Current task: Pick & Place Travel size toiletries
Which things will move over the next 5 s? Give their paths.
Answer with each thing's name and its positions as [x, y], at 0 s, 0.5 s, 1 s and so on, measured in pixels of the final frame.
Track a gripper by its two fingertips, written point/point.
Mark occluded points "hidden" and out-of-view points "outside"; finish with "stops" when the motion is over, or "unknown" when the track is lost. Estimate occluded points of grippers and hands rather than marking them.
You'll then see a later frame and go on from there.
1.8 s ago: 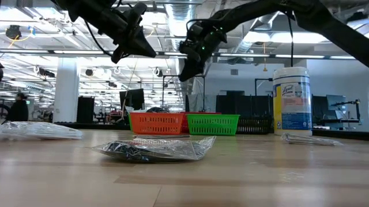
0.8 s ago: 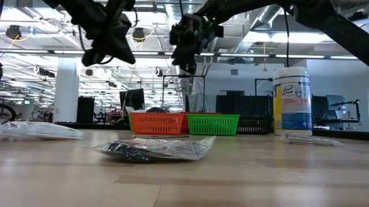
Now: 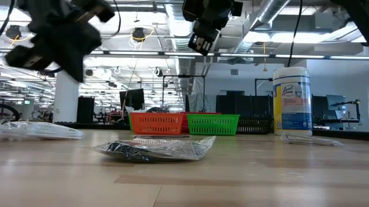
clear bag of white items: [46, 131] [46, 131] [60, 130] [74, 129] [89, 130] [105, 131] [120, 132] [123, 132] stops
robot's left gripper: [82, 82]/[82, 82] [19, 107]/[19, 107] [30, 121]/[30, 121] [70, 135]/[70, 135] [116, 130]/[116, 130] [128, 99]/[128, 99] [106, 89]/[114, 85] [82, 120]/[104, 106] [86, 130]/[104, 119] [90, 134]/[107, 123] [95, 141]/[112, 130]
robot's right gripper: [205, 21]/[201, 31] [204, 22]/[200, 32] [202, 21]/[198, 31] [207, 27]/[203, 36] [213, 31]/[210, 41] [209, 27]/[206, 37] [207, 23]/[205, 29] stops

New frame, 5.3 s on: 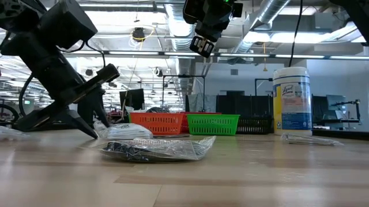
clear bag of white items: [123, 132] [122, 132] [126, 115] [131, 106] [133, 97] [137, 92] [156, 84] [161, 95] [162, 106] [160, 112] hidden
robot's left gripper: [96, 140]/[108, 133] [103, 135]/[104, 134] [122, 99]/[122, 98] [132, 83]/[132, 83] [133, 85]/[133, 85] [134, 80]/[134, 80] [156, 73]/[156, 73] [165, 86]/[165, 86] [159, 97]/[159, 97] [152, 107]/[152, 107] [151, 109]/[152, 108]
robot's right gripper: [206, 26]/[204, 31] [206, 26]/[204, 31] [207, 26]/[204, 31] [207, 26]/[205, 31] [202, 31]/[200, 36] [187, 40]/[186, 44] [180, 42]/[179, 46] stops

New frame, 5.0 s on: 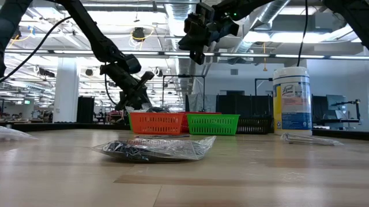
thin flat clear packet: [162, 137] [162, 137] [162, 137] [162, 137] [162, 137] [162, 137] [162, 137] [169, 138] stops
robot's left gripper: [151, 108]/[152, 108] [148, 90]/[151, 87] [155, 66]/[157, 64] [174, 55]/[174, 55] [178, 55]/[178, 55] [167, 89]/[167, 89] [162, 127]/[162, 127] [165, 139]/[165, 139] [179, 121]/[179, 121] [172, 109]/[172, 109] [161, 118]/[161, 118]
robot's right gripper: [179, 44]/[179, 48] [179, 44]/[179, 48] [184, 46]/[183, 50] [201, 42]/[201, 43] [228, 25]/[228, 25] [247, 52]/[247, 52] [226, 25]/[226, 26] [238, 45]/[238, 45] [238, 43]/[238, 43] [229, 70]/[229, 70] [209, 85]/[209, 85]

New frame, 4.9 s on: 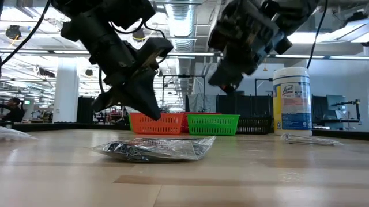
robot's left gripper: [159, 119]/[159, 119] [163, 116]/[163, 116] [169, 109]/[169, 109] [161, 93]/[161, 93] [153, 103]/[153, 103] [144, 113]/[144, 113] [145, 112]/[145, 112] stops
robot's right gripper: [208, 82]/[208, 82] [206, 93]/[206, 93] [196, 126]/[196, 126] [197, 132]/[197, 132] [199, 135]/[199, 135] [201, 136]/[201, 136] [205, 138]/[205, 138] [202, 135]/[202, 135] [202, 135]/[202, 135] [207, 139]/[207, 139] [210, 141]/[210, 141]

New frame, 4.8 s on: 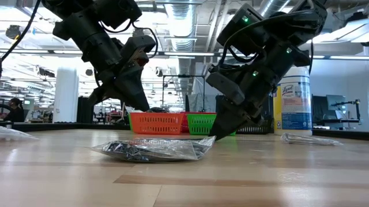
robot's right gripper: [212, 143]/[212, 143] [203, 135]/[203, 135] [204, 136]/[204, 136] [205, 136]/[205, 136] [205, 143]/[205, 143] [205, 141]/[205, 141] [198, 134]/[198, 134] [201, 135]/[201, 135] [204, 138]/[204, 138] [204, 139]/[204, 139] [197, 127]/[197, 127]

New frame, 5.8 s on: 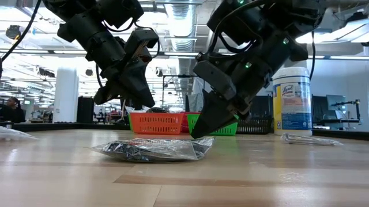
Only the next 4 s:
robot's left gripper: [153, 107]/[153, 107] [153, 107]/[153, 106] [153, 106]/[153, 106] [153, 106]/[153, 106] [153, 106]/[153, 106] [153, 106]/[154, 106] [154, 106]/[154, 106] [157, 102]/[159, 98] [144, 126]/[152, 114]

